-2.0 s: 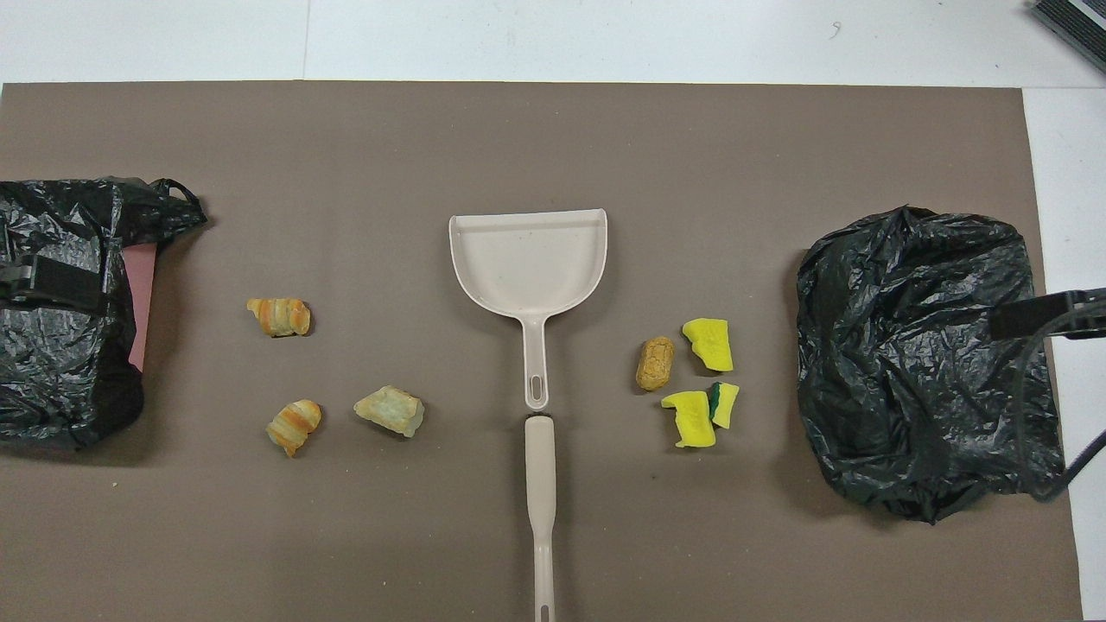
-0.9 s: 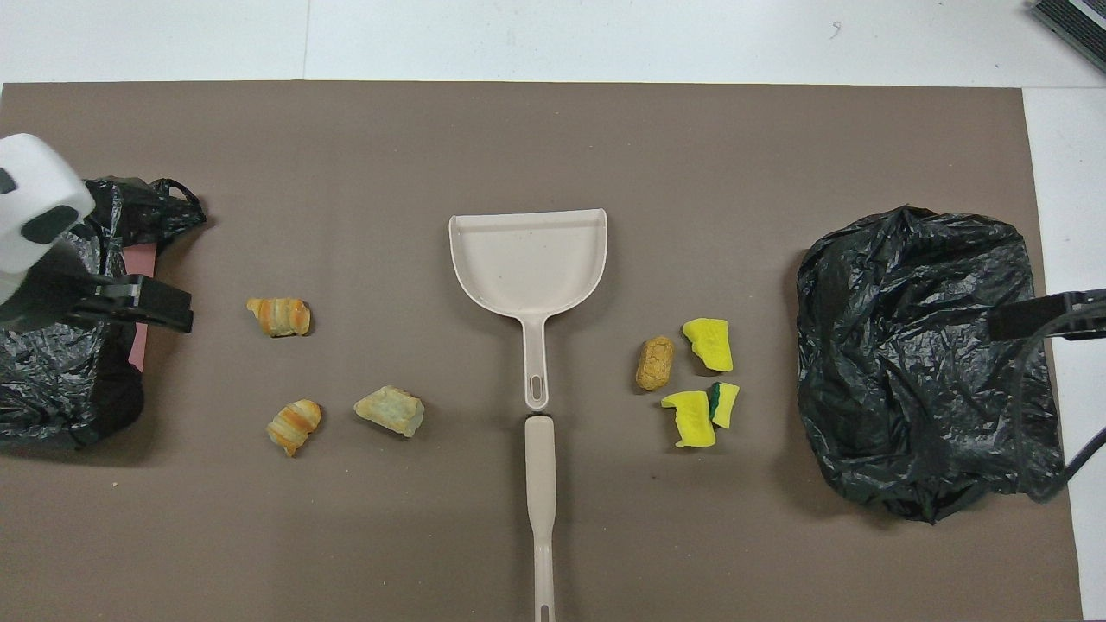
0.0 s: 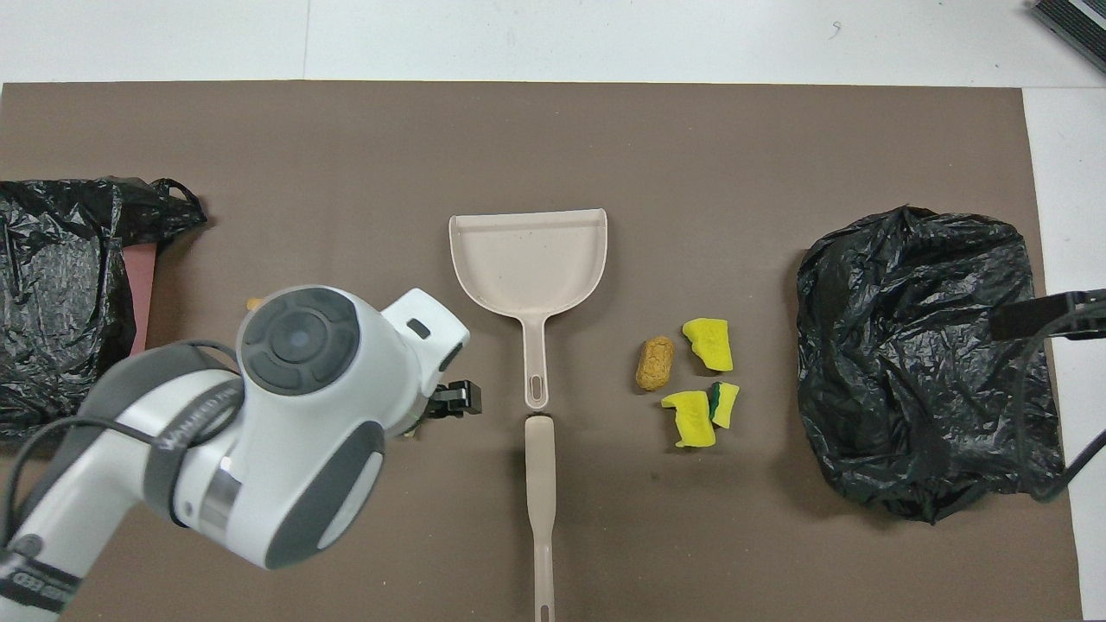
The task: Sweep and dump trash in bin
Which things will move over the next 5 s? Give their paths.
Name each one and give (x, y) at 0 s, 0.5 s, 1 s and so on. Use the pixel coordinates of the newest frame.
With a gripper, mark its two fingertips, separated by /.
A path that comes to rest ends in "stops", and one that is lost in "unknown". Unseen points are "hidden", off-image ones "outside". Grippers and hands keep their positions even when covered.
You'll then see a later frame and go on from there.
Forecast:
beige hand brush: (541, 515) (541, 515) (541, 515) (523, 515) (452, 474) (375, 452) (315, 471) (287, 465) (292, 418) (240, 369) (195, 344)
striped mini croissant: hidden (294, 425) (294, 425) (294, 425) (294, 425) hidden hidden (311, 414) (350, 388) (361, 380) (361, 380)
robot's left gripper: (457, 408)/(383, 414) (542, 491)/(476, 497) (565, 539)/(501, 545) (541, 543)/(522, 545) (471, 504)/(452, 509) (374, 448)/(357, 460) (296, 480)/(280, 494) (327, 469)/(310, 479) (333, 438)/(315, 445) (257, 389)/(238, 395) (201, 367)/(182, 369)
robot's right gripper: (1099, 321)/(998, 326) (1099, 321)/(998, 326) (1101, 323)/(1001, 327) outside/(1008, 331) (1104, 332)/(1004, 335) (916, 311)/(824, 317) (646, 312)/(573, 313) (558, 337)/(493, 341) (564, 342)/(503, 346) (548, 359)/(526, 362) (585, 329)/(567, 341)

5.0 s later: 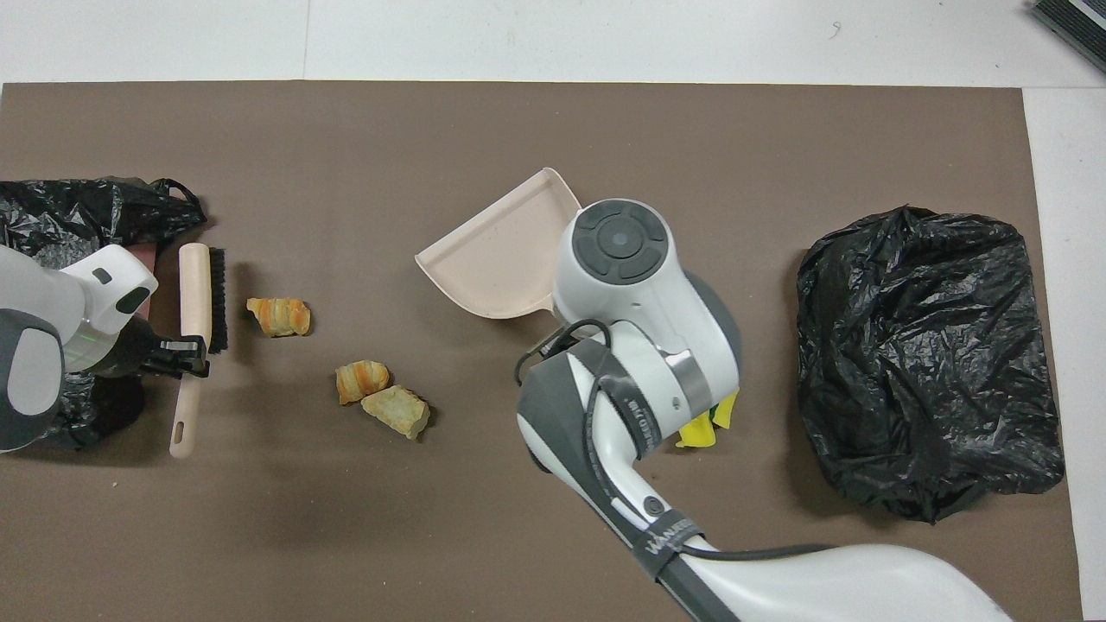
beige dustpan: (518, 264) (556, 332) (543, 383) (531, 404) (524, 403) (524, 403) (524, 403) (524, 403) (526, 399) (595, 363) (798, 335)
beige hand brush: (194, 344) (239, 369) (280, 415) (323, 434) (395, 447) (429, 437) (392, 398) (438, 416) (412, 392) (384, 398) (453, 465)
striped mini croissant: (280, 316) (310, 318) (356, 333) (386, 342) (432, 344) (458, 339) (466, 343) (489, 357) (506, 366) (577, 331) (769, 297)
striped mini croissant: (361, 380) (361, 380) (361, 380) (380, 383) (449, 386) (517, 385) (518, 386) (521, 387) (537, 392) (609, 364) (804, 340)
pale pastry piece: (396, 411) (396, 411) (396, 411) (406, 417) (453, 433) (506, 446) (506, 446) (506, 446) (514, 445) (577, 413) (768, 390)
robot's left gripper: (201, 367)/(183, 369) (239, 393)/(223, 391) (277, 441)/(261, 436) (311, 459)/(293, 457) (411, 470)/(395, 468) (453, 469)/(435, 468) (382, 398)/(364, 398) (437, 427)/(421, 424) (433, 423)/(415, 421) (368, 404)/(350, 405) (471, 485)/(453, 489)
robot's right gripper: (590, 327)/(572, 340) (658, 341)/(653, 363) (640, 383)/(637, 406) (624, 407)/(621, 428) (619, 413)/(615, 435) (620, 413)/(615, 435) (620, 414)/(615, 435) (620, 415)/(615, 436) (621, 415)/(616, 436) (684, 394)/(675, 416) (932, 379)/(921, 404)

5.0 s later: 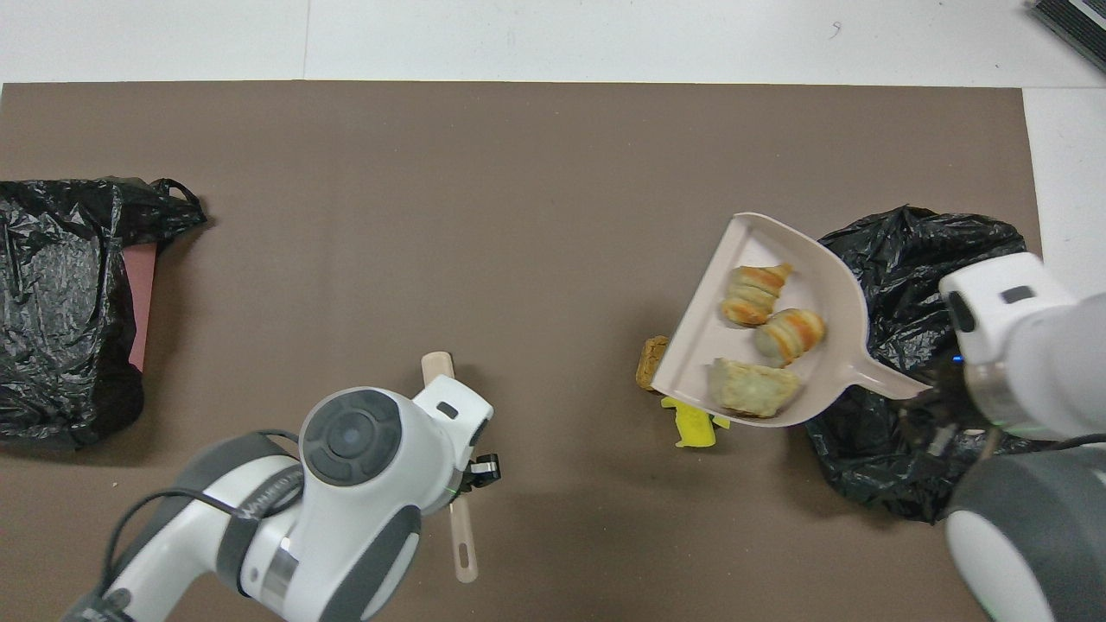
beige dustpan: (783, 332) (938, 366) (1093, 400) (1092, 408) (1095, 418) (1075, 391) (985, 327) (824, 272) (652, 251) (528, 241) (499, 246)
beige hand brush: (451, 463) (468, 487) (485, 511) stops
striped mini croissant: (755, 294) (894, 329) (1033, 365) (966, 374) (923, 374) (919, 371) (919, 371) (919, 371) hidden (919, 371) (919, 371)
striped mini croissant: (790, 337) (935, 366) (1080, 395) (1027, 389) (964, 413) (940, 434) (940, 434) (940, 434) hidden (940, 434) (940, 434)
pale pastry piece: (754, 387) (904, 422) (1054, 457) (1009, 445) (967, 413) (956, 394) (956, 394) (956, 394) hidden (956, 394) (956, 394)
robot's left gripper: (459, 477)/(441, 481) (508, 535)/(491, 540) (493, 480)/(445, 492) (380, 375)/(310, 388) (224, 326)/(143, 331) (152, 327)/(55, 326) (145, 327)/(49, 326) stops
robot's right gripper: (901, 378)/(890, 403) outside outside outside outside outside outside (879, 378)/(852, 388) (649, 342)/(624, 345) (527, 326)/(505, 327) (511, 324)/(487, 326)

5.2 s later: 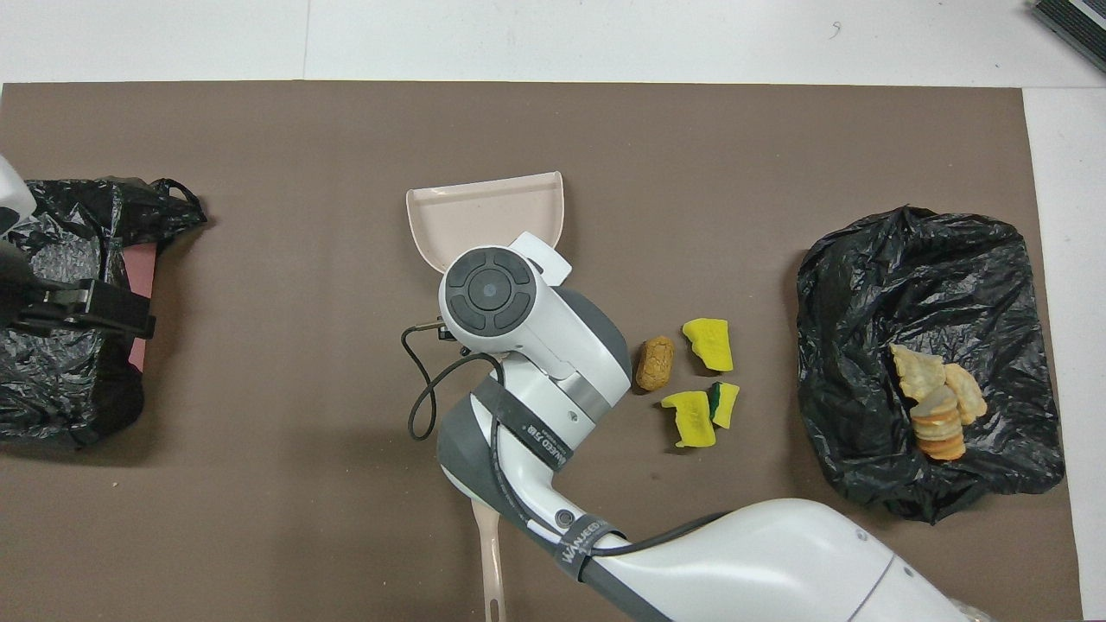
beige dustpan: (489, 247) (489, 247) (489, 247) (489, 247) (489, 247) (500, 247) (446, 212) (380, 204) (354, 263) (378, 350) (423, 430)
beige hand brush: (486, 511) (486, 511) (486, 511) (486, 511) (486, 511) (484, 508) (547, 479) (668, 437) (755, 423) (725, 440) (639, 442)
brown nugget: (655, 363) (655, 363) (655, 363) (655, 363) (655, 363) (655, 363) (655, 363) (655, 363) (655, 363) (637, 362) (594, 361)
yellow sponge piece: (709, 342) (709, 342) (709, 342) (709, 342) (709, 342) (709, 342) (709, 342) (709, 342) (709, 342) (690, 337) (643, 325)
yellow sponge piece: (689, 418) (689, 418) (689, 418) (689, 418) (689, 418) (689, 418) (689, 418) (689, 418) (689, 418) (658, 426) (580, 444)
small yellow-green sponge piece: (724, 404) (724, 404) (724, 404) (724, 404) (724, 404) (724, 404) (724, 404) (724, 404) (724, 404) (689, 407) (604, 413)
robot's left gripper: (143, 326)/(46, 325) (153, 312)/(56, 310) (297, 279)/(212, 276) (448, 284)/(377, 291) (523, 310)/(458, 316) (519, 320)/(490, 322) (469, 294)/(447, 295) (344, 286)/(319, 282) (278, 338)/(258, 325) (282, 437)/(268, 417) (328, 489)/(321, 466)
robot's right gripper: (520, 326)/(478, 331) (523, 421)/(453, 436) (530, 529)/(463, 549) (526, 558)/(462, 581) (524, 564)/(478, 581) (510, 564)/(492, 570) (555, 544)/(536, 549) (693, 487)/(672, 488) (789, 490)/(768, 490) (740, 490)/(721, 491) (645, 498)/(627, 499)

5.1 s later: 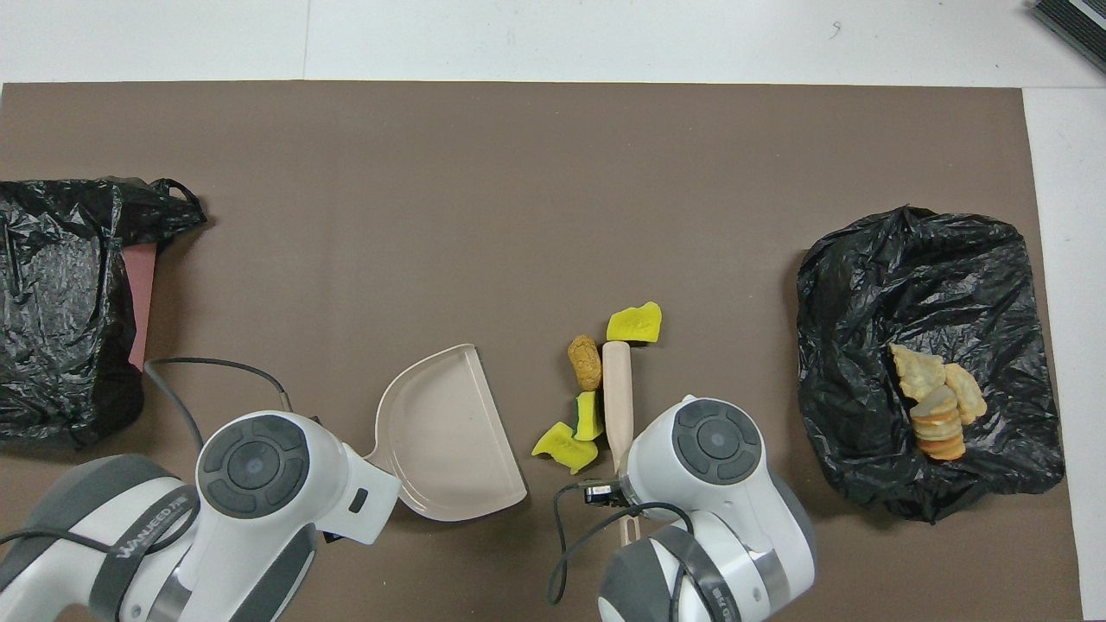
beige dustpan: (432, 446) (453, 432) (469, 417) (464, 411) (458, 406) (456, 404) (454, 403) (451, 401) (446, 397) (411, 374) (302, 328)
beige hand brush: (622, 442) (596, 439) (600, 441) (626, 418) (608, 407) (562, 420) (575, 427) (592, 462) (583, 500) (577, 503) (565, 505)
brown nugget: (586, 361) (534, 356) (484, 351) (477, 346) (472, 342) (468, 340) (463, 339) (458, 337) (452, 333) (418, 310) (319, 263)
yellow sponge piece: (634, 323) (634, 323) (634, 323) (606, 338) (563, 360) (509, 393) (484, 406) (480, 403) (474, 399) (440, 376) (333, 332)
yellow sponge piece: (565, 447) (526, 447) (477, 444) (471, 440) (466, 437) (469, 443) (472, 445) (470, 442) (465, 438) (429, 417) (316, 377)
small yellow-green sponge piece: (588, 415) (532, 409) (482, 406) (474, 402) (470, 399) (452, 403) (440, 405) (436, 403) (431, 399) (396, 376) (288, 330)
robot's left gripper: (337, 490)/(330, 467) (371, 474)/(365, 452) (378, 459)/(371, 437) (371, 454)/(364, 432) (368, 451)/(361, 430) (367, 450)/(359, 429) (366, 450)/(359, 429) (358, 447)/(350, 426) (358, 447)/(350, 426) (324, 429)/(317, 408) (194, 371)/(189, 347)
robot's right gripper: (634, 496)/(616, 497) (554, 507)/(536, 508) (608, 507)/(588, 509) (746, 402)/(726, 408) (682, 412)/(666, 419) (578, 486)/(561, 492) (584, 488)/(564, 491) (624, 516)/(602, 515) (602, 576)/(581, 577) (599, 571)/(578, 572) (574, 574)/(555, 576)

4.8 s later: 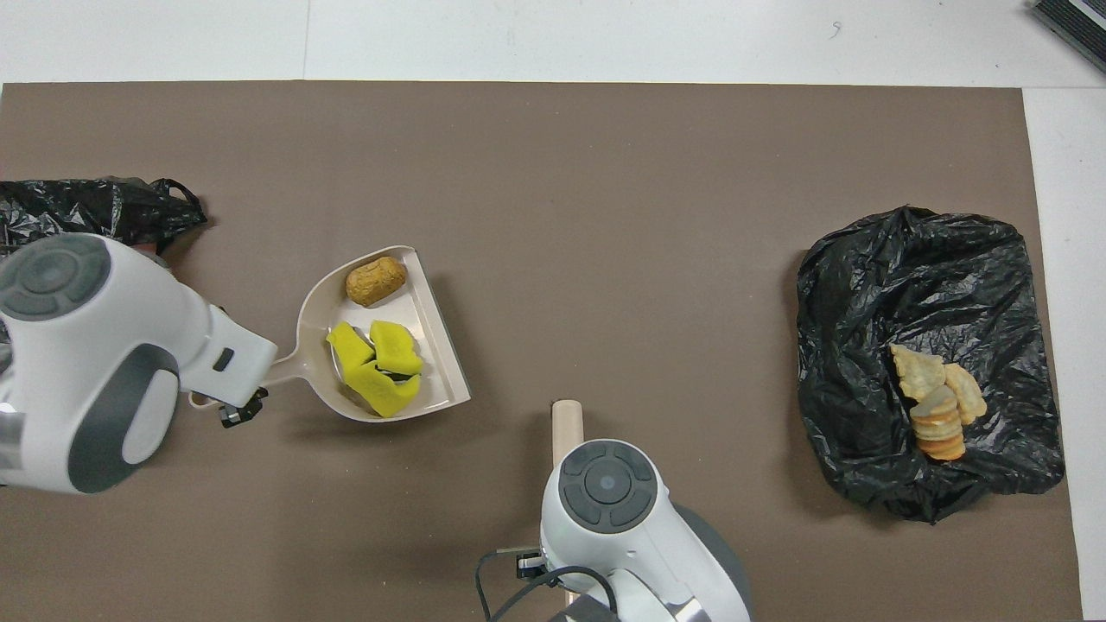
beige dustpan: (365, 344) (204, 304) (43, 321) (3, 321) hidden hidden hidden (70, 285) (189, 257) (328, 239) (432, 232)
brown nugget: (375, 280) (233, 235) (77, 249) (4, 252) (16, 243) (10, 247) hidden hidden hidden hidden (10, 247)
yellow sponge piece: (394, 347) (237, 309) (58, 325) hidden hidden (14, 299) hidden hidden hidden hidden (14, 299)
yellow sponge piece: (382, 390) (213, 355) (38, 373) hidden hidden (10, 342) hidden (10, 342) (10, 342) hidden (10, 342)
small yellow-green sponge piece: (351, 347) (190, 303) (30, 305) hidden hidden hidden hidden hidden hidden hidden hidden
robot's left gripper: (259, 392)/(253, 370) (77, 344)/(76, 319) outside outside outside outside outside outside (104, 352)/(77, 337) (294, 345)/(268, 338) (430, 327)/(405, 323)
robot's right gripper: (586, 575)/(565, 576) (572, 567)/(552, 568) (574, 563)/(553, 564) (587, 552)/(539, 554) (635, 452)/(566, 449) (754, 338)/(682, 339) (883, 267)/(805, 264) (1016, 282)/(922, 282) outside/(1024, 308) outside/(1011, 313) outside/(1006, 316)

